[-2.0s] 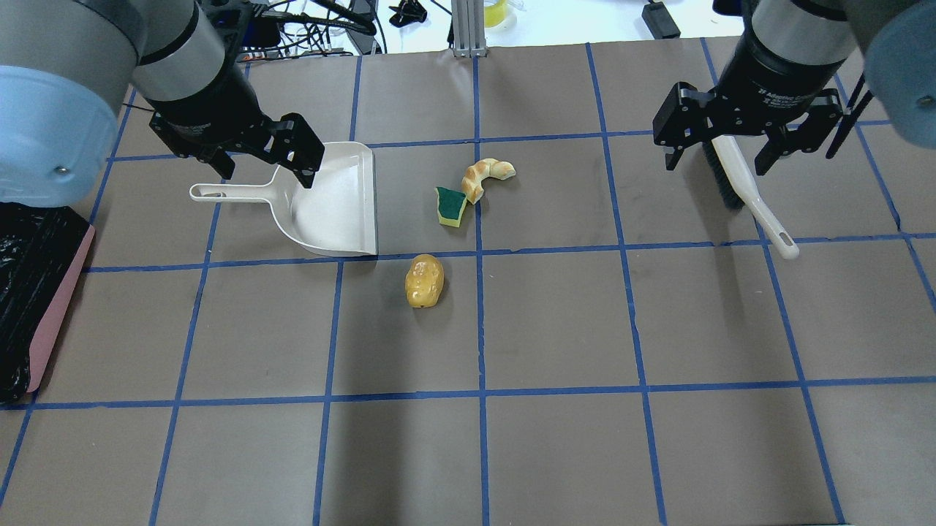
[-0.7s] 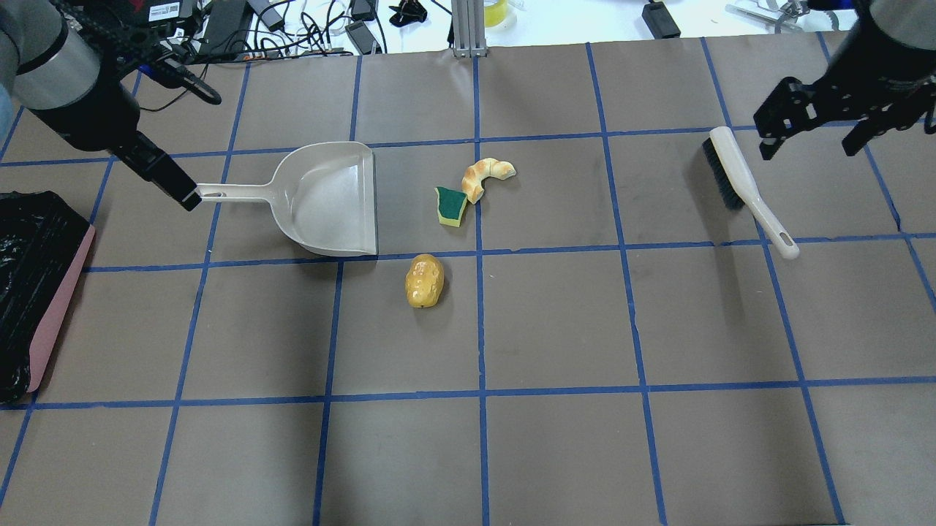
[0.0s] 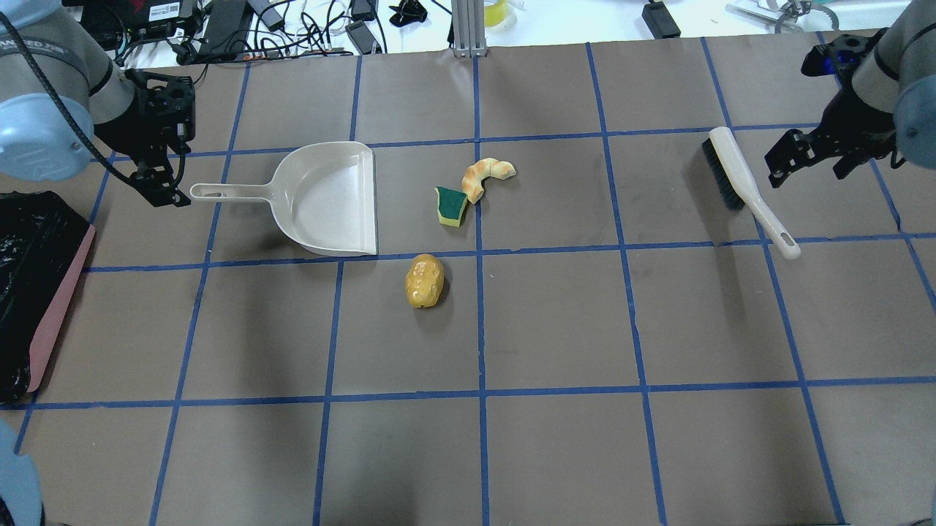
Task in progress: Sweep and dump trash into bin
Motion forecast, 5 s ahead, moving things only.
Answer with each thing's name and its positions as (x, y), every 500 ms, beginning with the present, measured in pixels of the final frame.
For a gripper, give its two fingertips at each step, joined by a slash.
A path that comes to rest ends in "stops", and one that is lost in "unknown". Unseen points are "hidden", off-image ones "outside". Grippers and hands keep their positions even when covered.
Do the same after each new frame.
white brush with black bristles: (746, 187) (746, 187) (746, 187) (747, 188) (748, 188) (754, 183) (695, 174) (608, 183) (558, 187) (508, 192) (449, 197)
green and yellow sponge: (450, 207) (450, 207) (450, 207) (450, 207) (450, 207) (450, 207) (450, 207) (450, 207) (442, 211) (434, 214) (413, 229)
croissant piece: (486, 177) (486, 177) (486, 177) (486, 177) (486, 177) (486, 177) (486, 177) (485, 177) (474, 178) (463, 179) (429, 185)
robot's left gripper: (188, 159)/(187, 206) (202, 150)/(193, 195) (207, 165)/(201, 207) (218, 180)/(213, 220) (232, 191)/(229, 218) (234, 199)/(232, 214) (234, 198)/(233, 212) (241, 195)/(239, 210) stops
robot's right gripper: (774, 183)/(834, 176) (756, 213)/(810, 201) (746, 231)/(796, 218) (750, 234)/(785, 226) (762, 235)/(777, 232) (765, 228)/(780, 226) (700, 216)/(716, 215) (608, 225)/(623, 225) (553, 226)/(568, 226) (507, 226)/(521, 226) (451, 237)/(465, 239)

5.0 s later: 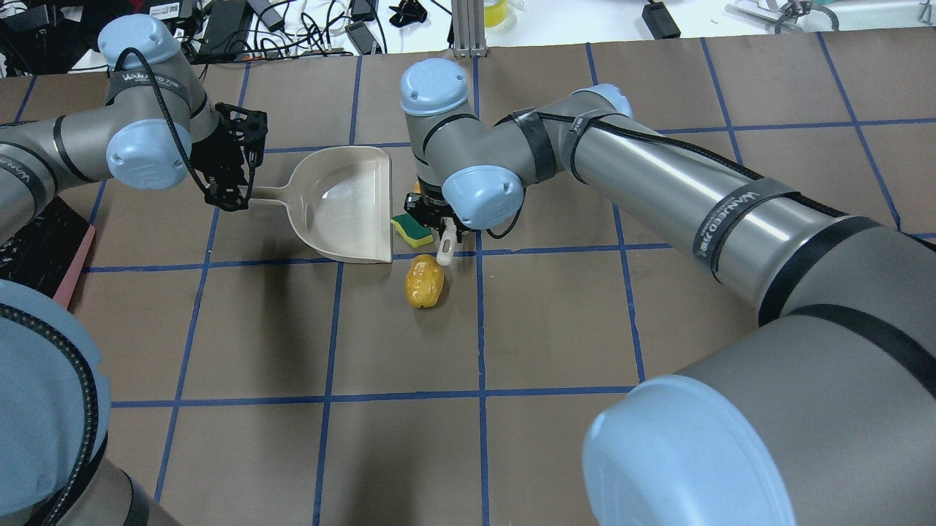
white dustpan: (323, 203) (325, 202) (325, 202) (325, 202) (325, 203) (325, 203) (325, 205) (323, 208) (320, 237) (324, 264) (328, 269)
white brush with black bristles: (445, 197) (389, 201) (352, 194) (381, 198) (425, 235) (436, 252) (436, 261) (436, 279) (423, 279) (398, 271) (362, 266)
croissant piece: (426, 186) hidden hidden hidden (355, 212) (355, 213) (355, 215) hidden hidden hidden hidden
yellow potato: (424, 281) (424, 281) (424, 281) (424, 281) (424, 281) (424, 281) (423, 285) hidden hidden (405, 295) (411, 299)
robot's left gripper: (248, 196)/(246, 211) (249, 193)/(247, 209) (249, 193)/(247, 208) (249, 193)/(247, 208) (248, 194)/(246, 209) (249, 195)/(247, 210) (250, 196)/(248, 211) (250, 197)/(247, 212) (242, 222)/(238, 237) (247, 254)/(244, 269) (247, 255)/(243, 271)
robot's right gripper: (447, 238)/(461, 239) (381, 240)/(395, 244) (341, 228)/(355, 232) (363, 239)/(378, 242) (401, 283)/(416, 287) (408, 296)/(423, 301) (409, 298)/(423, 303) (410, 319)/(425, 324) (400, 318)/(414, 322) (376, 305)/(390, 310) (327, 296)/(341, 301)

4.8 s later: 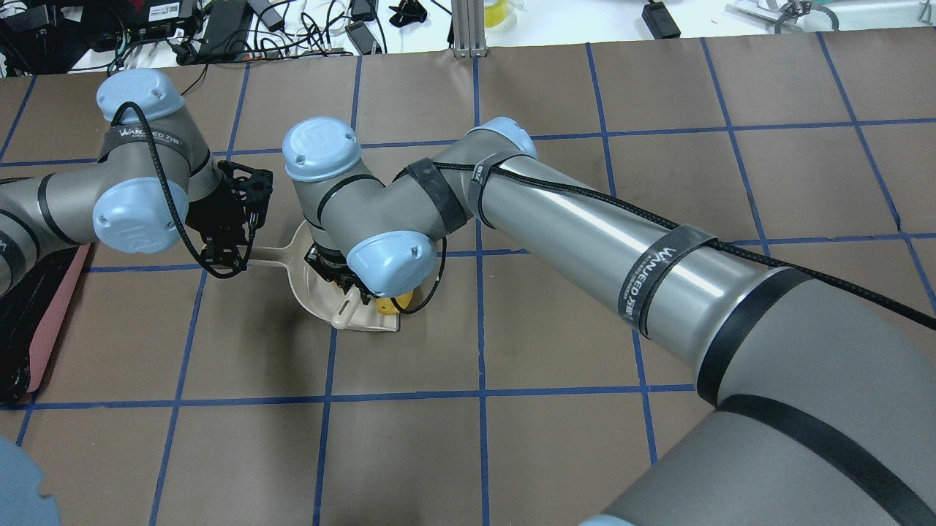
white dustpan: (328, 269) (328, 269) (328, 269) (328, 269) (327, 269) (326, 270) (326, 272) (323, 272) (307, 268) (246, 248) (161, 236)
white brush with black bristles: (377, 263) (347, 268) (353, 269) (399, 299) (442, 327) (440, 340) (384, 294) (354, 284) (377, 280) (436, 228) (537, 183)
croissant piece: hidden hidden hidden hidden (323, 276) (322, 280) (319, 281) hidden hidden hidden (216, 260)
yellow potato: (396, 292) (426, 305) (429, 307) hidden hidden hidden hidden hidden hidden hidden (214, 229)
robot's left gripper: (247, 256)/(244, 272) (247, 254)/(243, 271) (246, 253)/(243, 269) (246, 253)/(243, 269) (246, 254)/(242, 270) (245, 258)/(241, 274) (245, 259)/(241, 275) (244, 259)/(241, 275) (239, 264)/(236, 280) (194, 253)/(191, 269) (44, 238)/(37, 255)
robot's right gripper: (354, 297)/(368, 302) (309, 300)/(324, 306) (320, 304)/(335, 311) (369, 317)/(384, 322) (413, 369)/(428, 374) (411, 379)/(426, 384) (355, 333)/(370, 338) (321, 317)/(336, 323) (340, 329)/(356, 335) (398, 300)/(415, 303) (539, 203)/(557, 203)

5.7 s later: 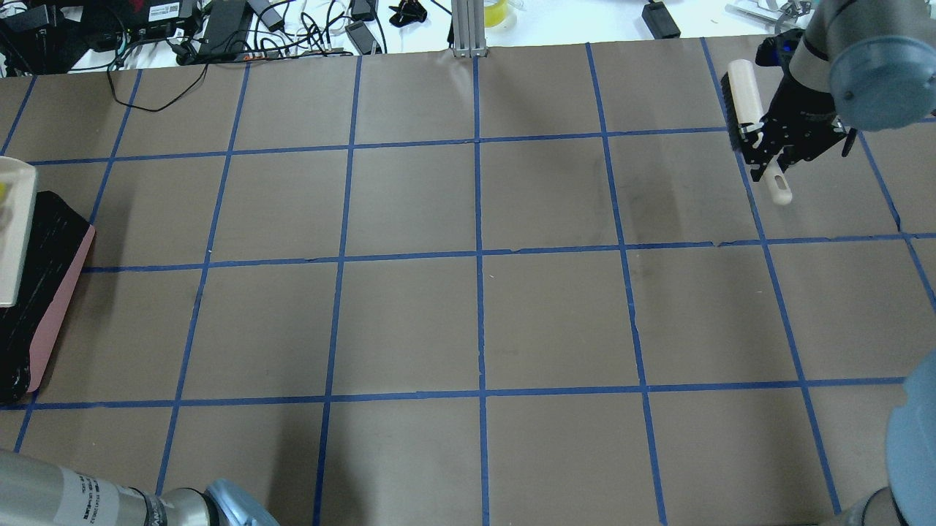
white dustpan: (0, 231) hidden hidden hidden hidden hidden hidden (0, 204) (47, 186) (143, 177) (220, 179)
white brush with black bristles: (752, 127) (759, 159) (747, 168) (745, 171) (741, 175) stops
green and yellow sponge: (0, 194) hidden hidden hidden hidden hidden hidden (1, 262) (1, 262) (1, 262) hidden
robot's left gripper: outside outside outside outside outside outside outside outside outside (79, 136)/(72, 155) (217, 172)/(215, 187)
robot's right gripper: (754, 178)/(772, 178) (762, 207)/(778, 206) (754, 214)/(769, 213) (750, 214)/(765, 213) (742, 212)/(775, 209) (750, 194)/(798, 190) (777, 137)/(847, 134) (711, 107)/(783, 106) (685, 121)/(758, 118) (668, 129)/(743, 129) (658, 148)/(731, 150)

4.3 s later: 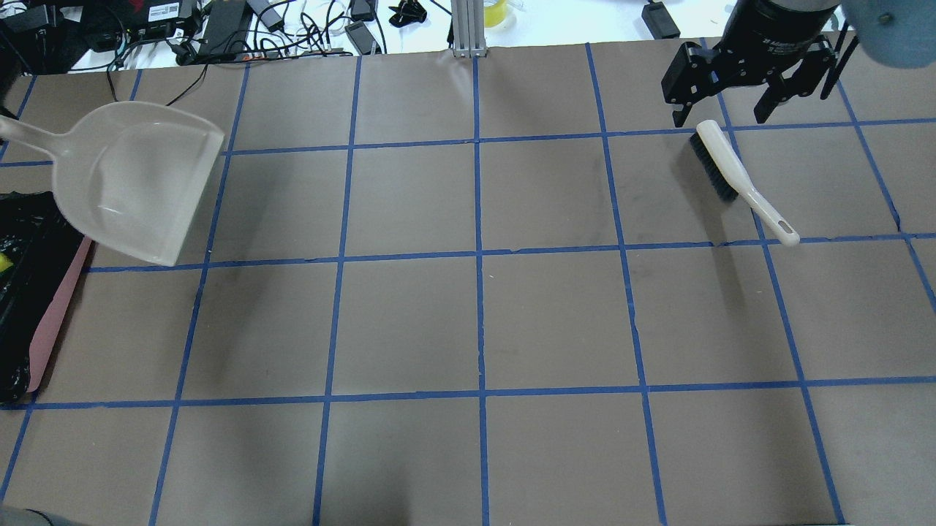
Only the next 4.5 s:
white dustpan: (117, 177) (194, 178) (271, 180) (332, 181) stops
robot's left gripper: (14, 126)/(3, 146) (184, 162)/(181, 178) (252, 174)/(250, 189) (259, 174)/(257, 189) (261, 149)/(260, 188) (287, 136)/(313, 177) (248, 149)/(311, 174) (204, 162)/(285, 168) (200, 161)/(283, 164) (211, 171)/(291, 174)
robot's right gripper: (677, 123)/(752, 120) (660, 145)/(735, 147) (657, 148)/(730, 151) (665, 151)/(740, 152) (638, 161)/(716, 160) (633, 172)/(712, 171) (638, 185)/(720, 183) stops

